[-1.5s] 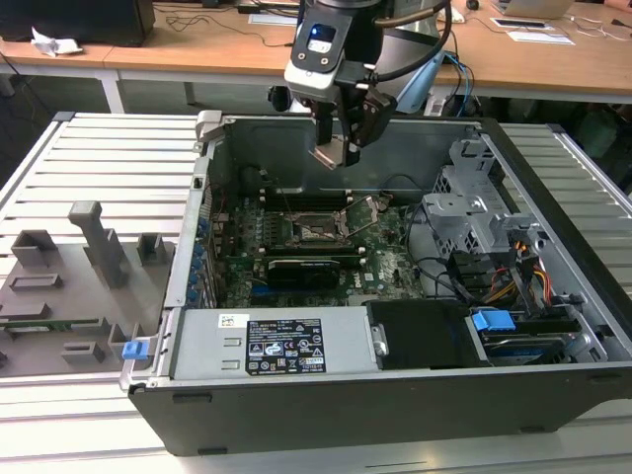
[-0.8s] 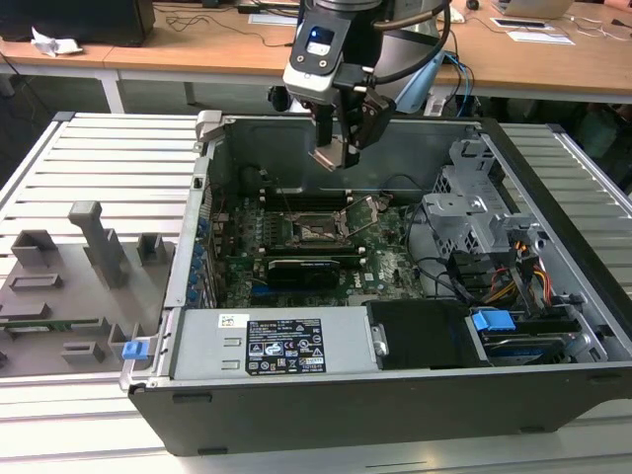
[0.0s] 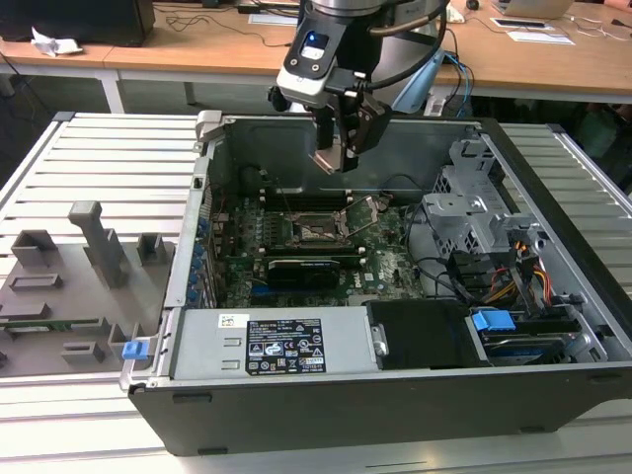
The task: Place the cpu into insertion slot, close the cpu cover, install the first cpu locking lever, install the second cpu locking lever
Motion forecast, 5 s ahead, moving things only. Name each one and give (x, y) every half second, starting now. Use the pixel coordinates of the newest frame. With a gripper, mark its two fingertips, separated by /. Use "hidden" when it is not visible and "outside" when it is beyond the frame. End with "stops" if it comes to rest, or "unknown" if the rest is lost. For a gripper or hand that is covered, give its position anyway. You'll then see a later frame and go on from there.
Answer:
silver CPU chip: (332, 158) (332, 159) (332, 160) (332, 162) (332, 163) (332, 165) (332, 166) (332, 167) (332, 169) stops
gripper: (346, 172)/(327, 153) (346, 173)/(327, 154) (346, 175)/(327, 155) (345, 176)/(328, 156) (345, 177)/(328, 157) (345, 179)/(329, 159) (344, 180)/(329, 160) (344, 181)/(329, 161) stops

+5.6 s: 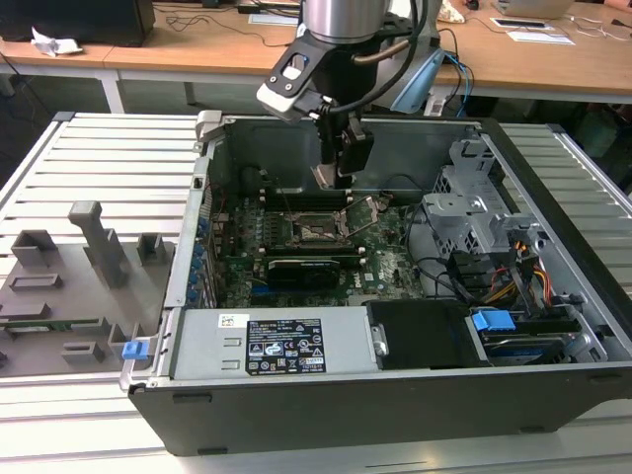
silver CPU chip: (331, 176) (330, 180) (330, 184) (330, 186) (329, 188) (329, 190) (329, 192) (328, 195) (327, 197) stops
gripper: (341, 189)/(330, 168) (340, 195)/(330, 173) (339, 198)/(330, 176) (339, 200)/(330, 178) (339, 202)/(329, 181) (338, 203)/(329, 182) (338, 206)/(329, 184) (337, 208)/(328, 186) (336, 212)/(328, 190) (334, 215)/(327, 194) (334, 217)/(326, 195)

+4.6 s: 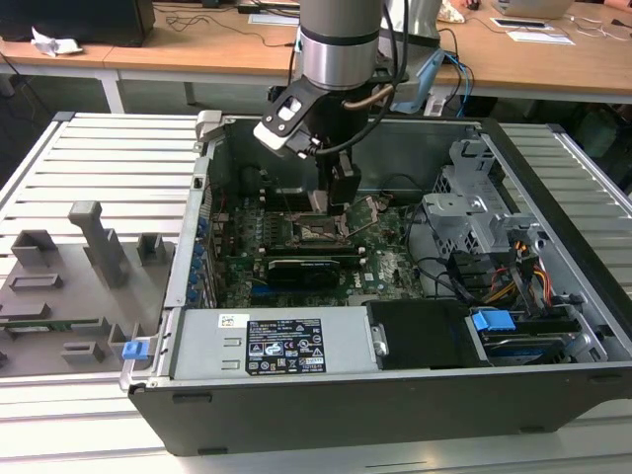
silver CPU chip: (326, 200) (325, 202) (325, 203) (325, 204) (324, 207) (324, 208) (323, 210) stops
gripper: (334, 215)/(327, 194) (334, 217)/(326, 196) (333, 218)/(326, 197) (333, 219)/(326, 198) (332, 221)/(325, 199) (332, 223)/(325, 201) (331, 224)/(324, 202) (330, 226)/(324, 205) stops

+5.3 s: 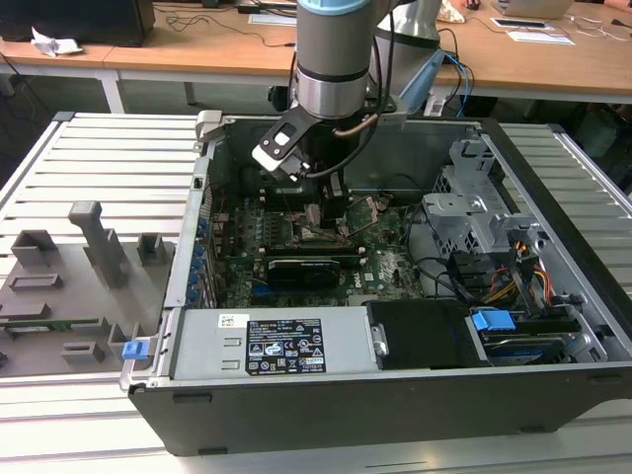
gripper: (328, 228)/(322, 207) (327, 227)/(322, 206) (327, 229)/(323, 208) (326, 230)/(323, 209) (325, 230)/(322, 210) (323, 231)/(321, 211) (321, 232)/(318, 212) (320, 234)/(318, 214) stops

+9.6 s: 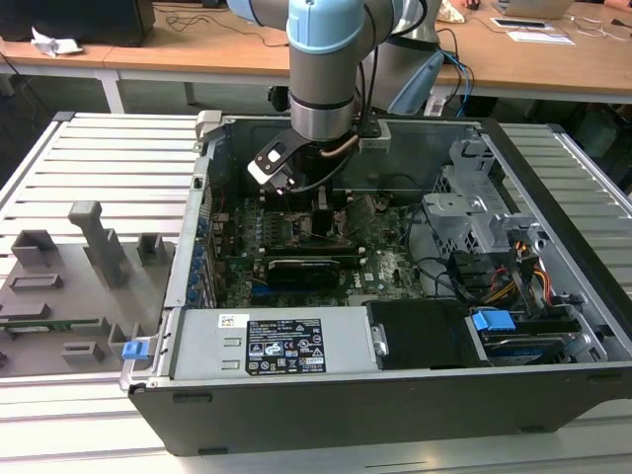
gripper: (320, 239)/(317, 216) (320, 238)/(317, 216) (319, 231)/(318, 222) (319, 226)/(319, 226) (319, 225)/(319, 225) (319, 224)/(319, 224) (319, 224)/(319, 224) (319, 222)/(319, 222) stops

